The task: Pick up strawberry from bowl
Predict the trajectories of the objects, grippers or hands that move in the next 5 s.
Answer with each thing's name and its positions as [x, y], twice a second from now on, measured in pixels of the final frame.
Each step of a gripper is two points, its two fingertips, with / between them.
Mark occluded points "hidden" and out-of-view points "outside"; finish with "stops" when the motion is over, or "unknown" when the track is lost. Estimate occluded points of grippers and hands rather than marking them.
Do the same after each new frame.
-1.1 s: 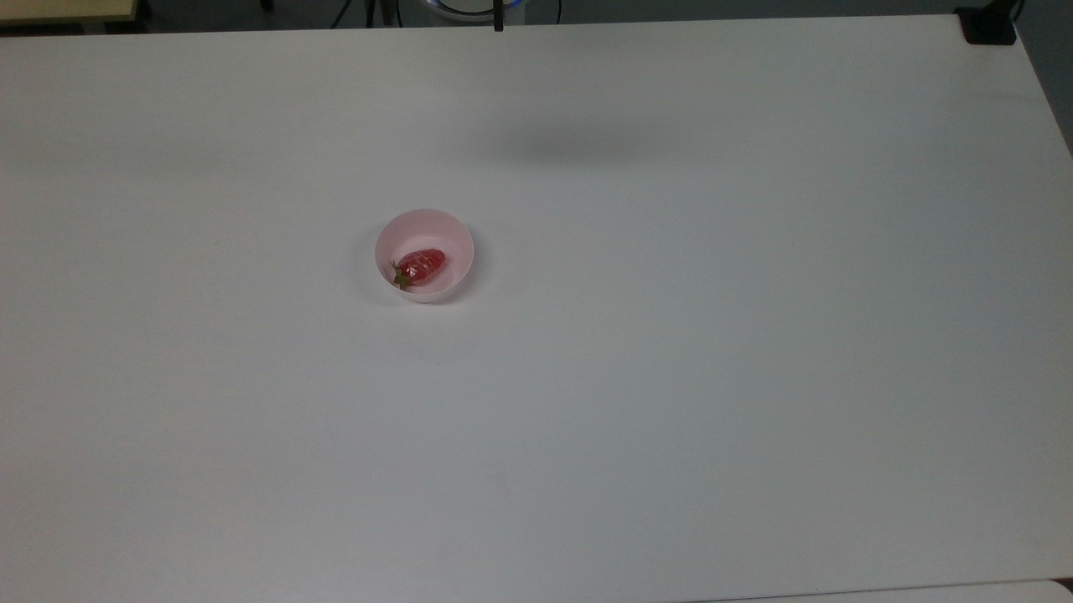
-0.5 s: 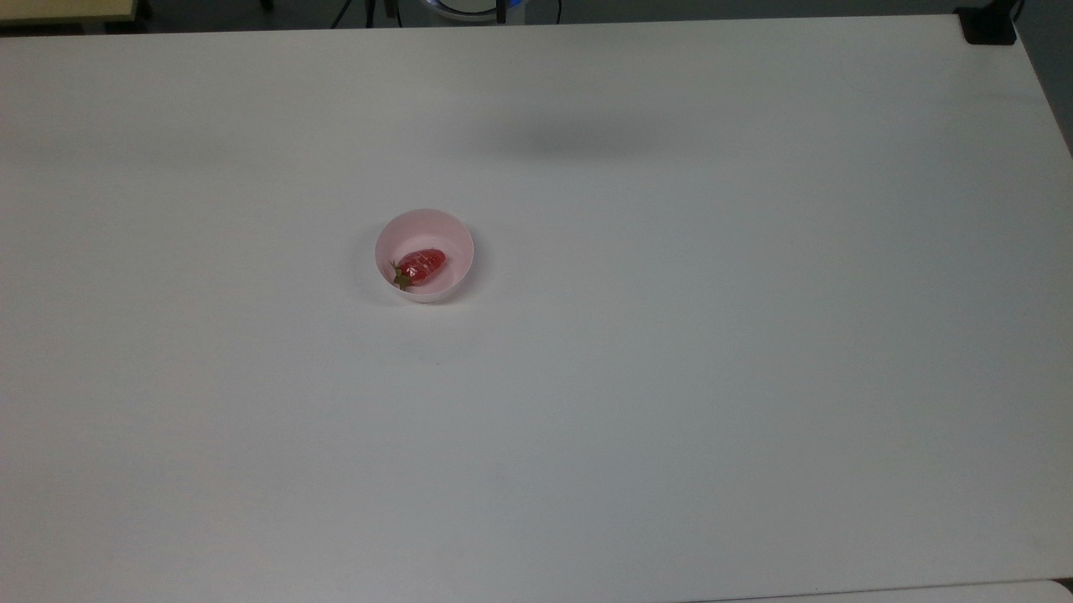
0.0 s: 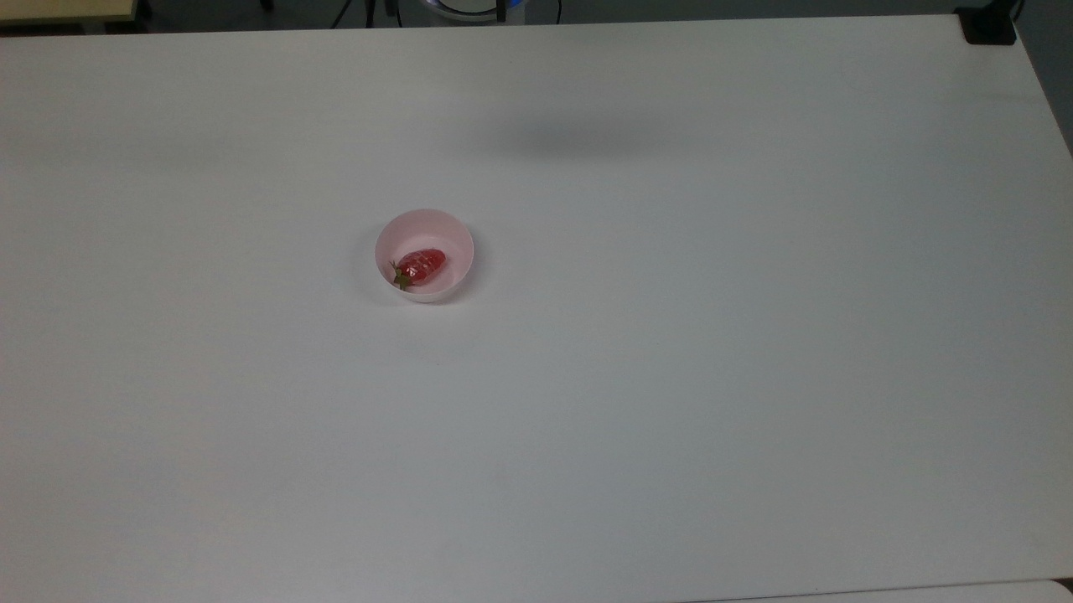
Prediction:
gripper: [395, 10]/[494, 14] [396, 14]/[494, 17] [345, 44]/[440, 38] [312, 86]/[401, 81] [322, 142]/[399, 165] [356, 166]/[407, 213] [388, 216]/[418, 253] [412, 230]/[442, 270] [415, 242]/[443, 283] [412, 249]/[440, 290] [411, 261]/[430, 289]

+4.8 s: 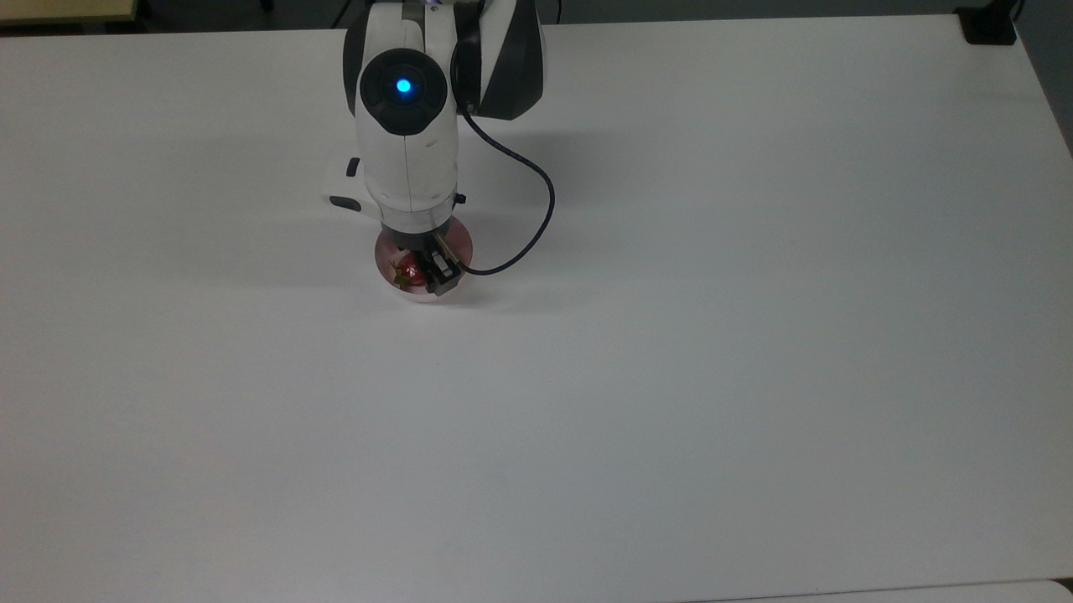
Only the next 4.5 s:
red strawberry: [419, 268] [416, 270] [419, 270] [397, 239] [260, 207] [240, 229] [241, 248] stops
gripper: [409, 254]/[436, 293] [412, 265]/[428, 288] [414, 266]/[431, 289] [398, 234]/[419, 255] [253, 199]/[281, 211] [231, 254]/[259, 263] [201, 244]/[267, 264] [254, 121]/[338, 143] outside [383, 8]/[478, 15]

